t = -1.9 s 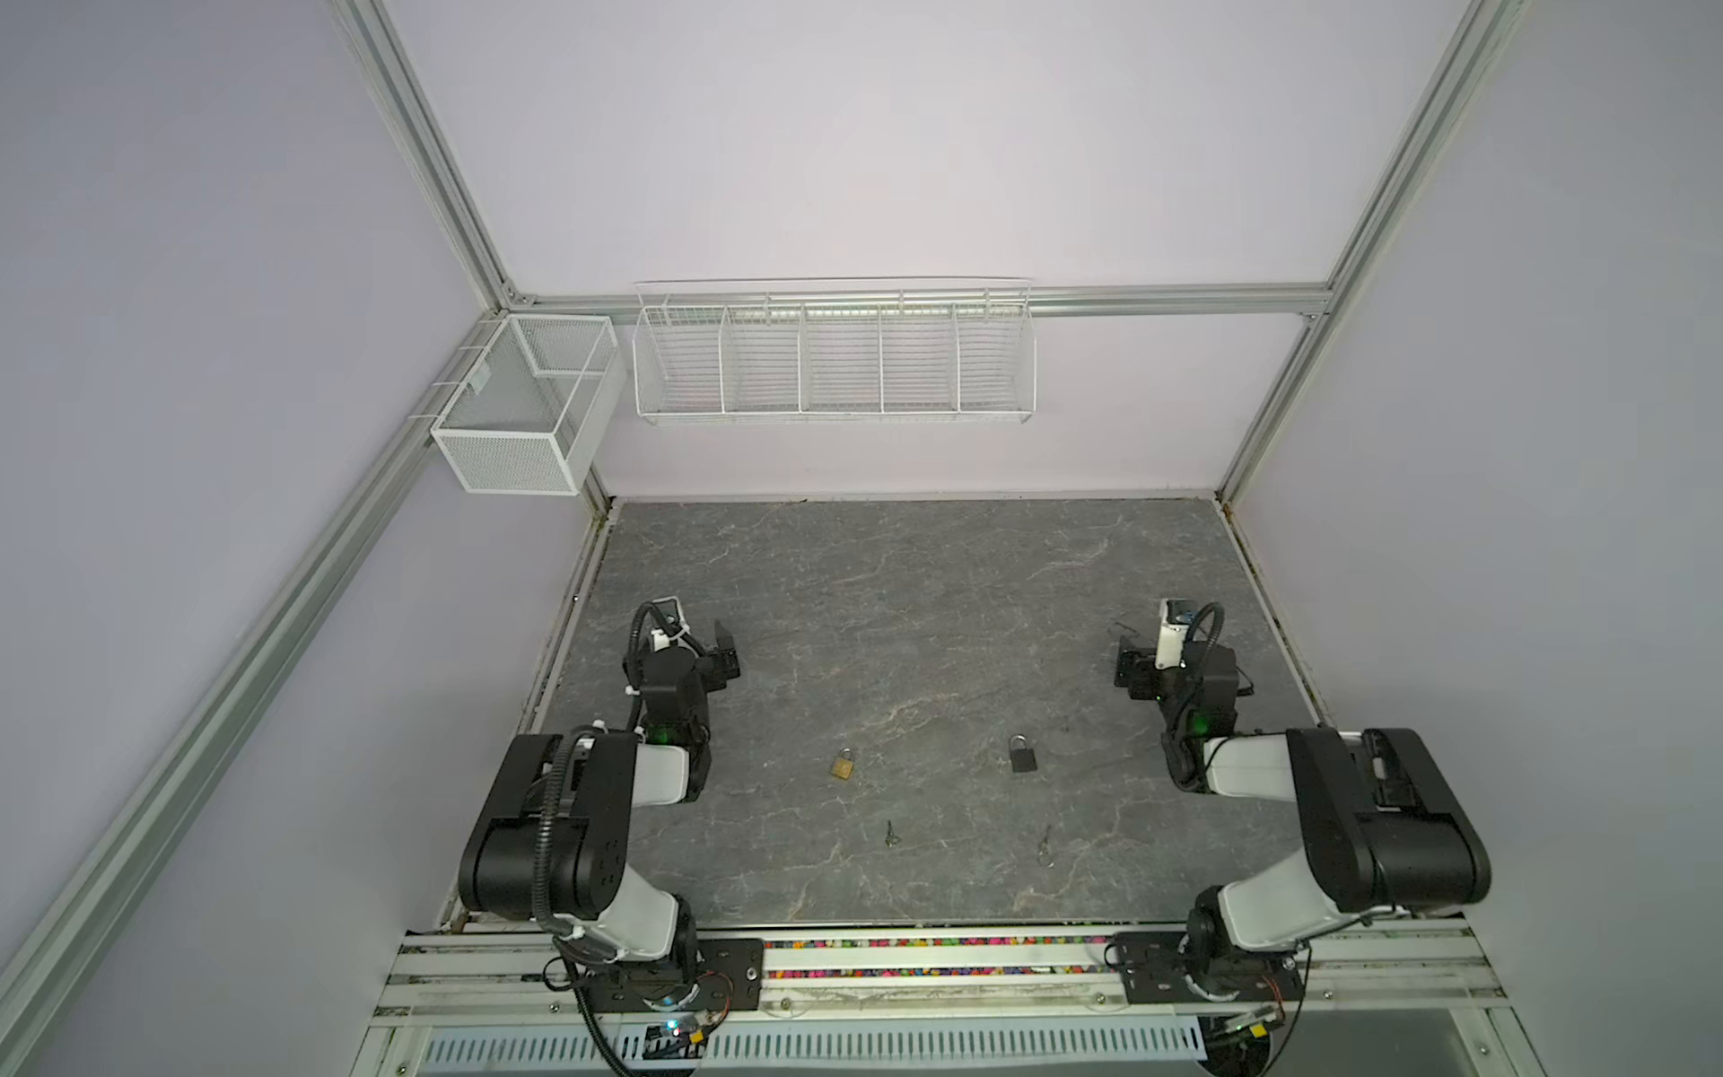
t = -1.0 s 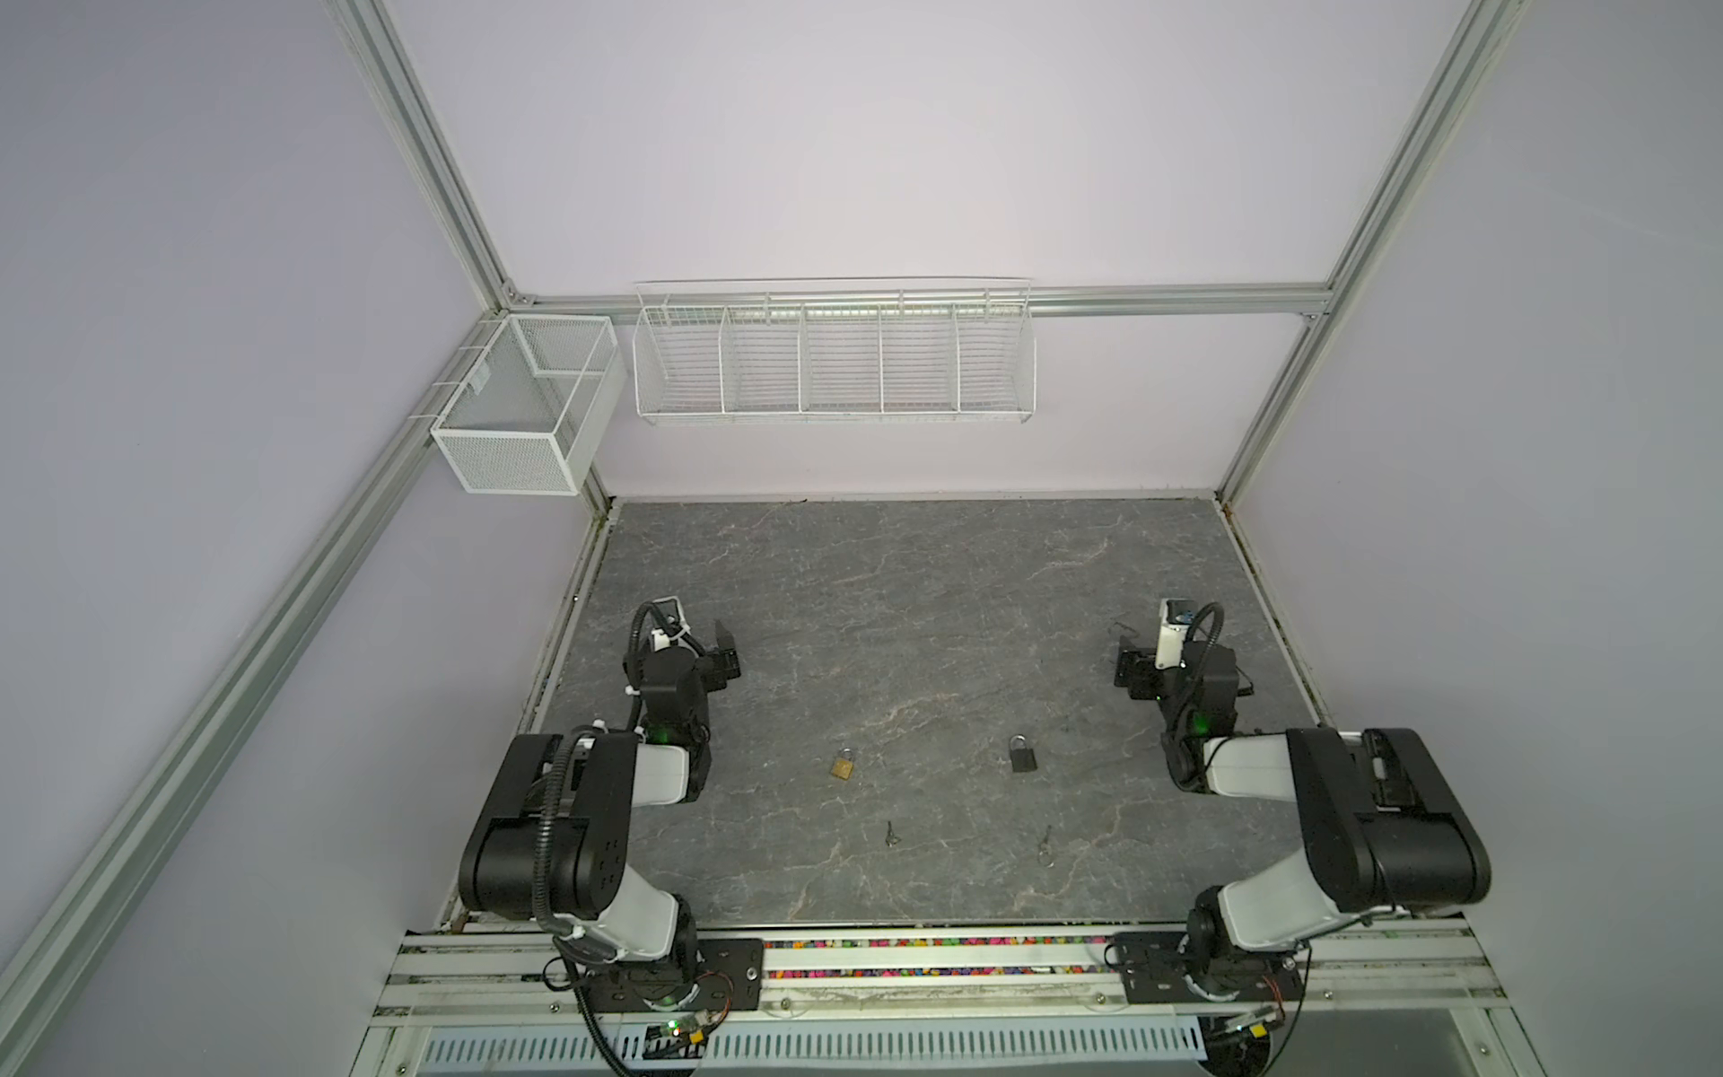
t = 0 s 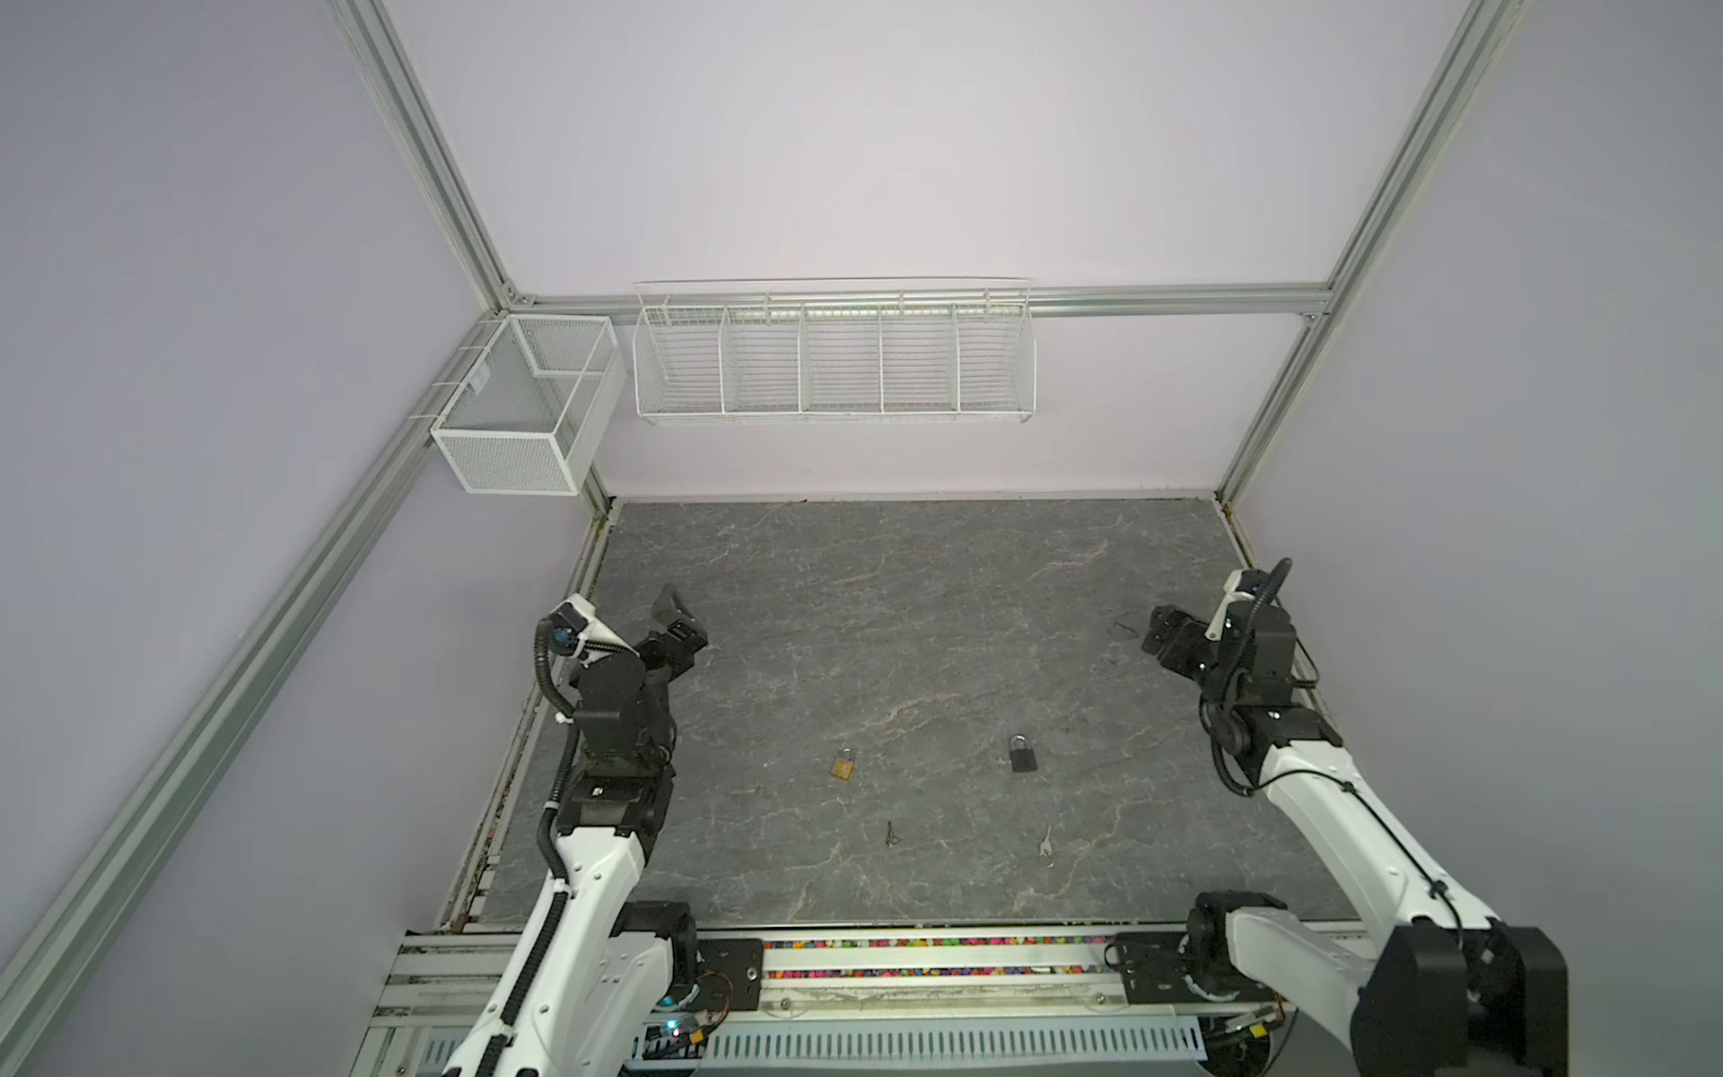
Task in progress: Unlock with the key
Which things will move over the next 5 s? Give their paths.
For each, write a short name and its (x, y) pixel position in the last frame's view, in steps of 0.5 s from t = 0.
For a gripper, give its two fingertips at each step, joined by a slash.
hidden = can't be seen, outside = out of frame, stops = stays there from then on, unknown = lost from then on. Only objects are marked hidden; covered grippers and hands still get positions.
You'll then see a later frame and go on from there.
robot's left gripper: (610, 633)/(670, 591) (696, 688)/(751, 654) (754, 758)/(811, 730) (749, 785)/(808, 752) (730, 794)/(793, 759) (725, 795)/(788, 759) (726, 795)/(788, 759) (727, 795)/(789, 759) (733, 797)/(791, 758) (800, 766)/(839, 731) (874, 728)/(901, 708)
robot's right gripper: (1154, 612)/(1209, 637) (1050, 675)/(1110, 686) (923, 802)/(973, 765) (892, 839)/(914, 797) (886, 853)/(895, 825) (890, 852)/(895, 835) (891, 852)/(895, 839) (893, 847)/(895, 841) (900, 831)/(901, 829) (910, 787)/(911, 785) (924, 750)/(925, 748)

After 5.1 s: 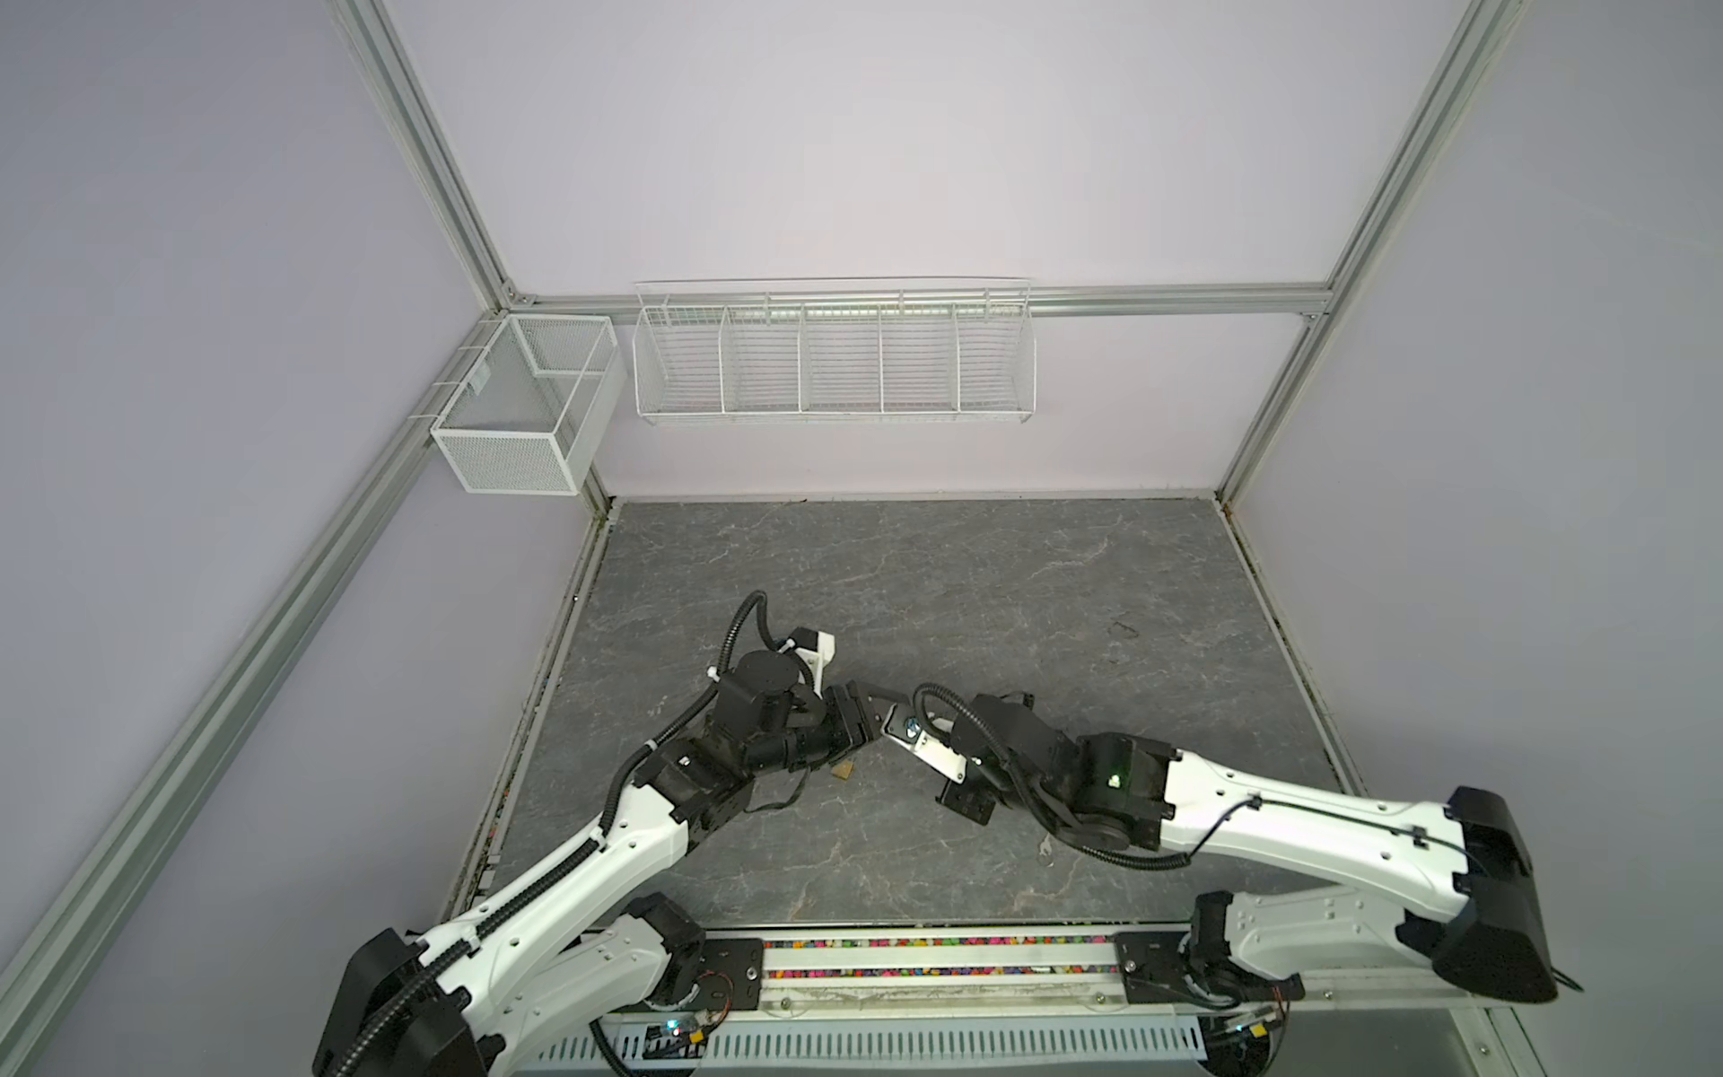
robot's left gripper: (881, 720)/(906, 703) (904, 710)/(917, 703) (913, 712)/(918, 710) (912, 710)/(914, 709) (904, 636)/(906, 636) (936, 579)/(938, 580) (952, 569)/(954, 570) stops
robot's right gripper: (925, 749)/(926, 746) (925, 746)/(926, 744) (920, 742)/(921, 739) (916, 752)/(928, 723) (950, 706)/(981, 667) (951, 641)/(964, 624) (947, 618)/(949, 602) (947, 610)/(947, 599) stops

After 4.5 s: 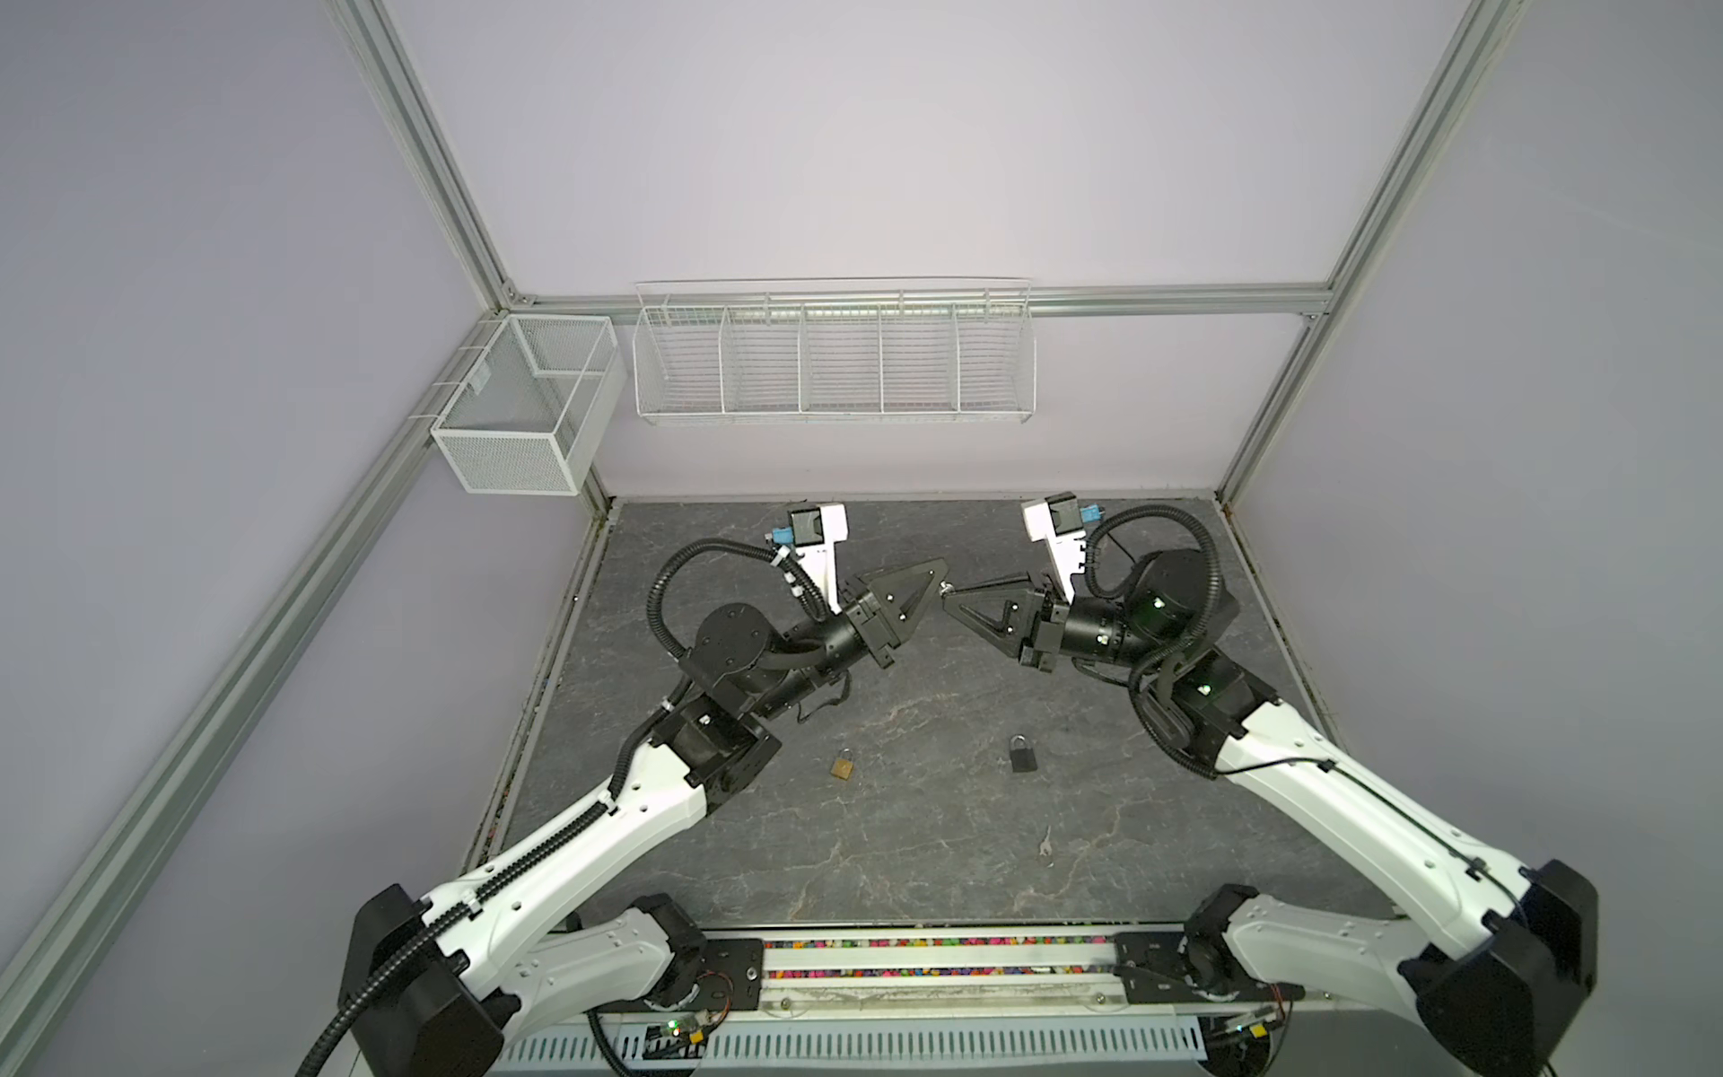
small silver key: (945, 587) (944, 587) (943, 587) (948, 597) (961, 661) (966, 708) (967, 717) stops
robot's left gripper: (943, 565)/(944, 565) (942, 565)/(944, 565) (940, 564)/(941, 565) (865, 571)/(899, 573) (810, 685)/(856, 678) (818, 756)/(866, 751) (830, 758)/(873, 758) (838, 764)/(873, 764) stops
robot's right gripper: (944, 602)/(944, 598) (943, 598)/(943, 595) (942, 595)/(942, 594) (952, 604)/(953, 603) (970, 674)/(972, 674) (968, 718)/(969, 717) (969, 716)/(971, 715) (971, 714)/(973, 713) (973, 721)/(975, 720) stops

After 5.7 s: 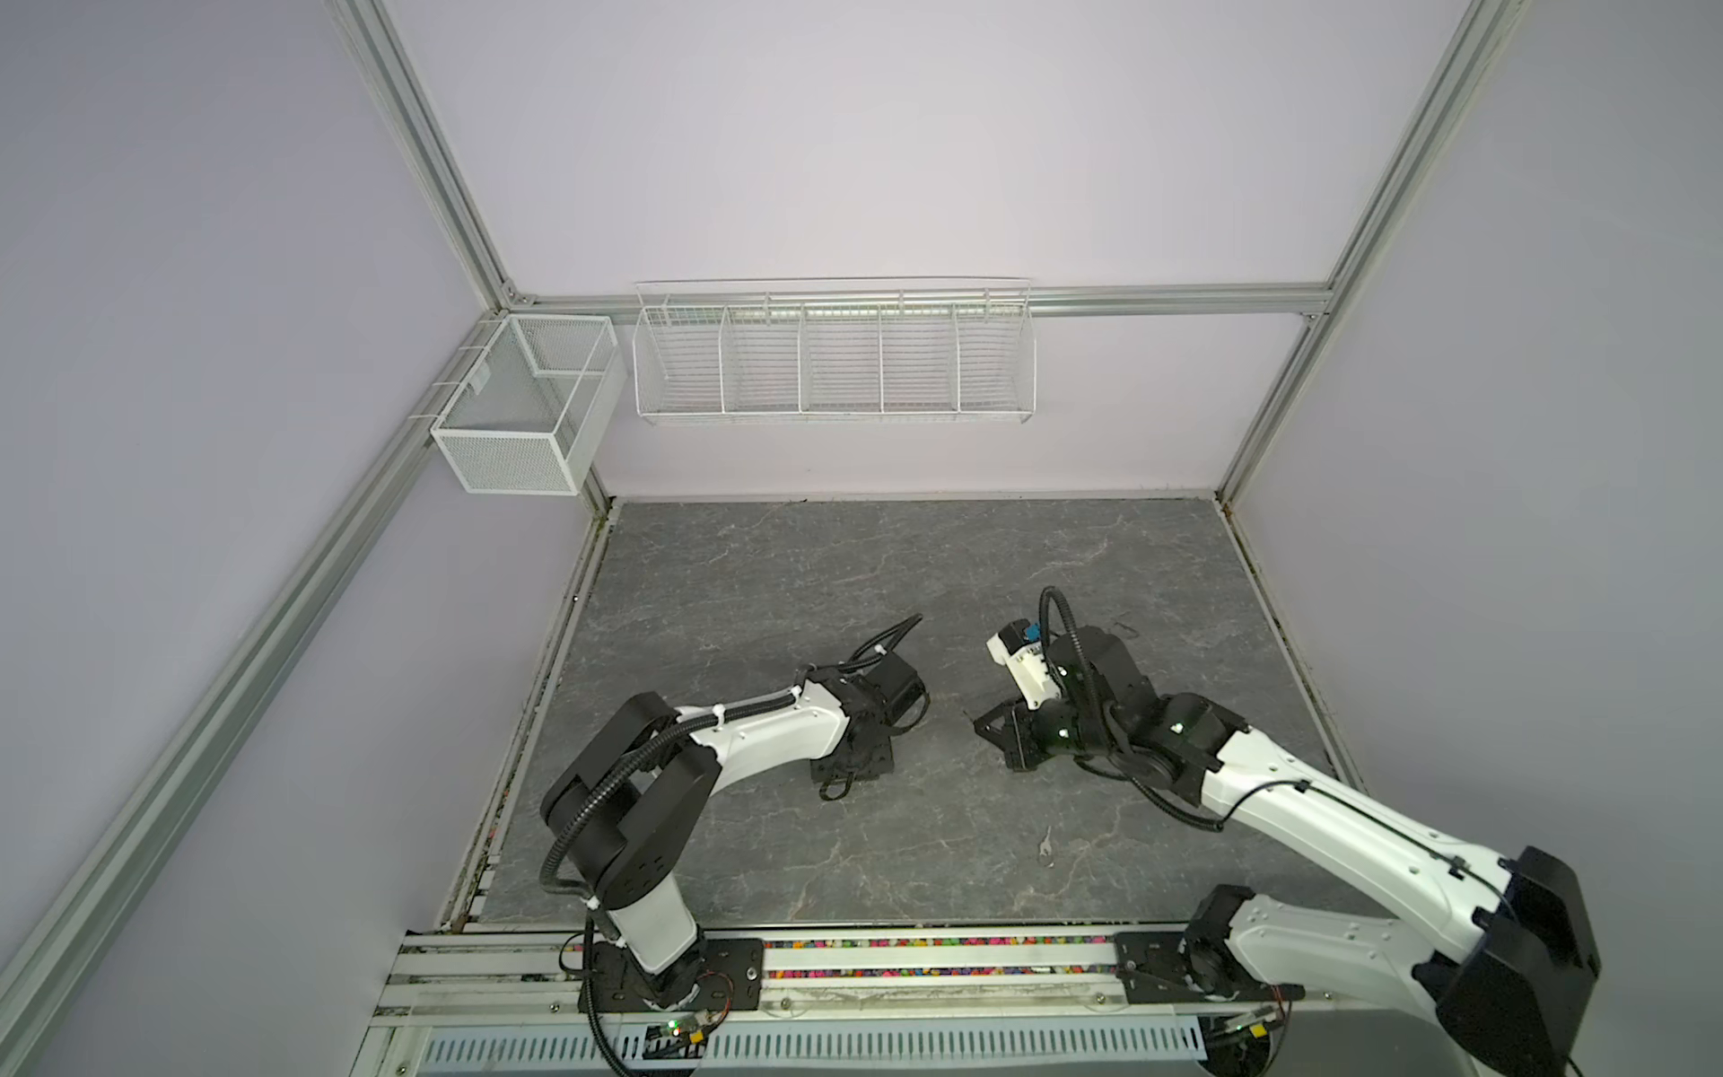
small silver key: (972, 722) (969, 716) (941, 701) (913, 685) (895, 673) (893, 667) (892, 663) (894, 661) stops
robot's left gripper: (845, 769)/(860, 767) (853, 736)/(868, 731) (876, 658)/(887, 648) (874, 666)/(881, 654) (877, 660)/(883, 648) (878, 661)/(884, 649) (879, 658)/(885, 646) (886, 659)/(893, 648) (885, 656)/(892, 645) (889, 640)/(894, 630) (885, 637)/(893, 629)
robot's right gripper: (976, 728)/(977, 727) (975, 723)/(977, 722) (942, 724)/(944, 723) (914, 687)/(916, 686) (901, 683)/(904, 682) (903, 680)/(906, 678) (902, 678)/(904, 677) (899, 674)/(902, 673) (897, 671)/(899, 670) (898, 656)/(900, 656) (896, 657)/(902, 655)

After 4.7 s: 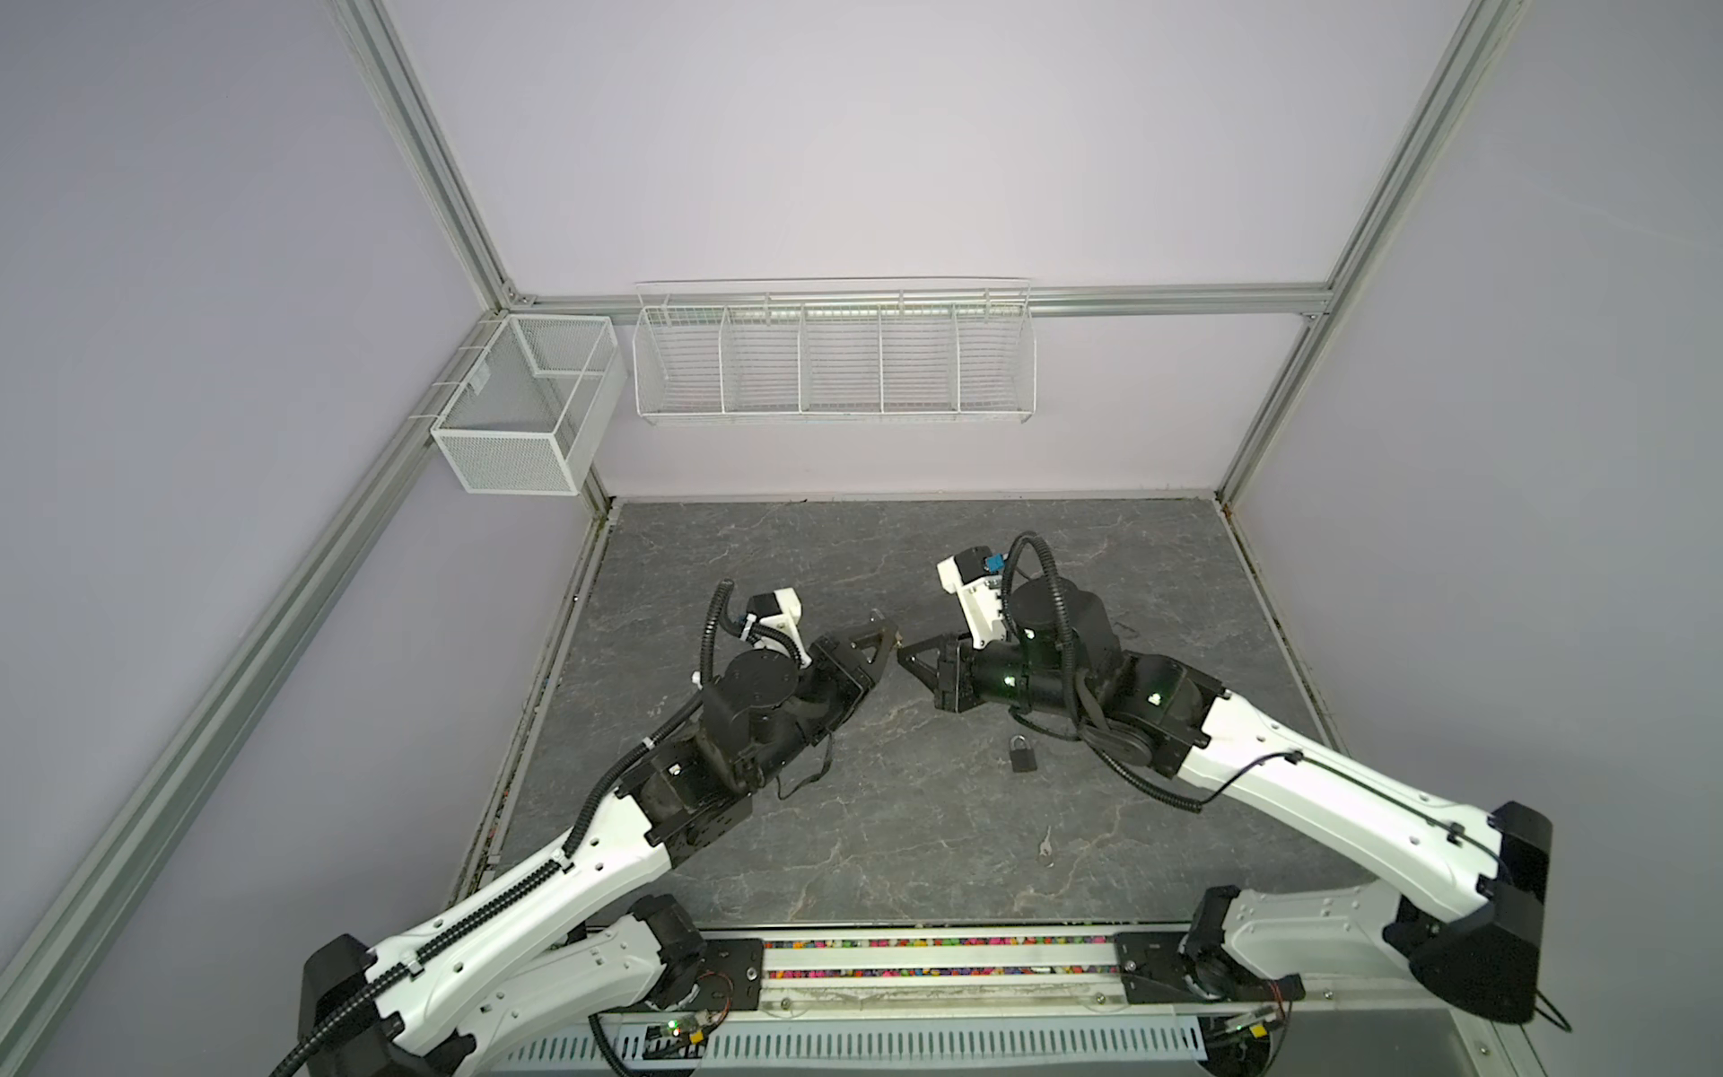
robot's right gripper: (897, 656)/(899, 656) (895, 657)/(907, 651) (934, 653)/(982, 629) (910, 635)/(971, 604) (869, 634)/(934, 600) (875, 620)/(943, 587) (892, 611)/(962, 577) (900, 620)/(968, 583) (923, 631)/(989, 590) (894, 642)/(958, 598) (891, 644)/(955, 601)

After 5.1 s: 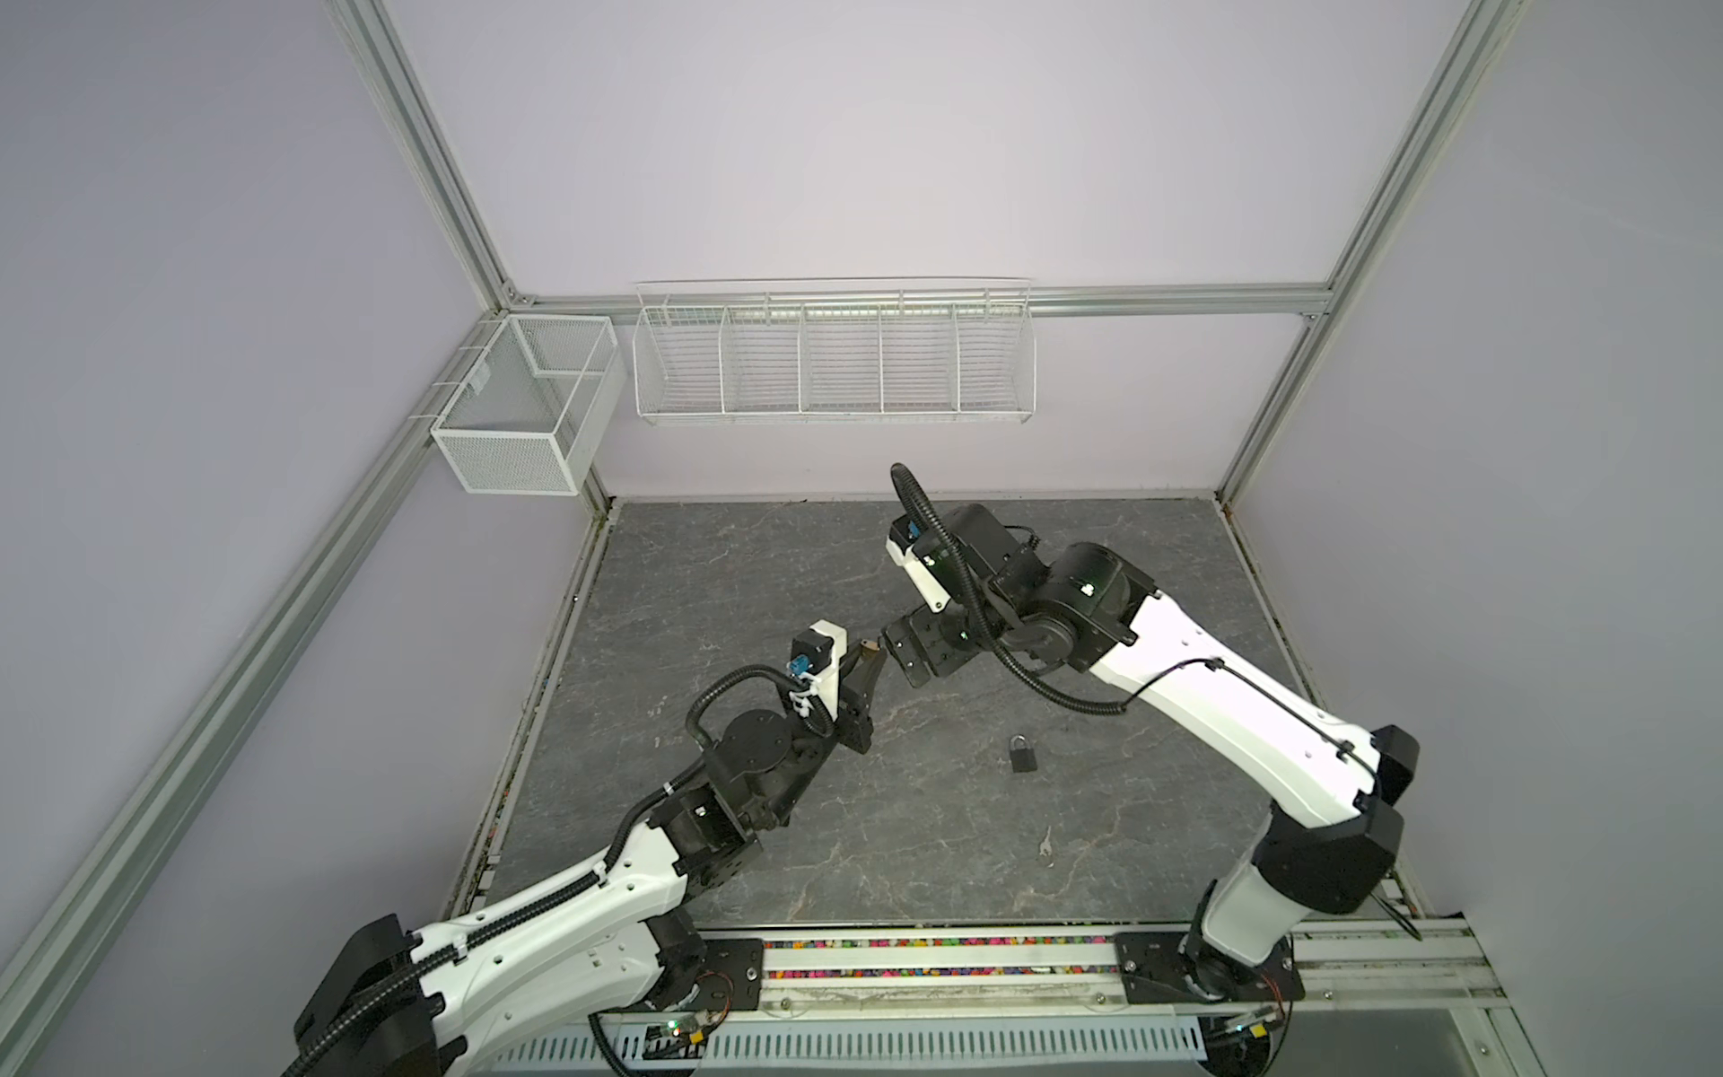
robot's left gripper: (865, 644)/(880, 651) (863, 641)/(879, 647) (845, 653)/(861, 654) (826, 723)/(840, 721) (820, 737)/(834, 734) (821, 740)/(835, 738) (811, 740)/(843, 736) (850, 725)/(884, 719) (894, 737)/(926, 733) stops
robot's right gripper: (892, 645)/(955, 602) (892, 646)/(955, 603) (955, 675)/(1021, 644) (980, 720)/(1045, 704) (976, 721)/(1040, 705) (976, 722)/(1040, 706) (981, 730)/(1045, 713) (1031, 802)/(1088, 790) (1035, 857)/(1075, 857) (1036, 865)/(1061, 867) (1035, 863)/(1056, 865)

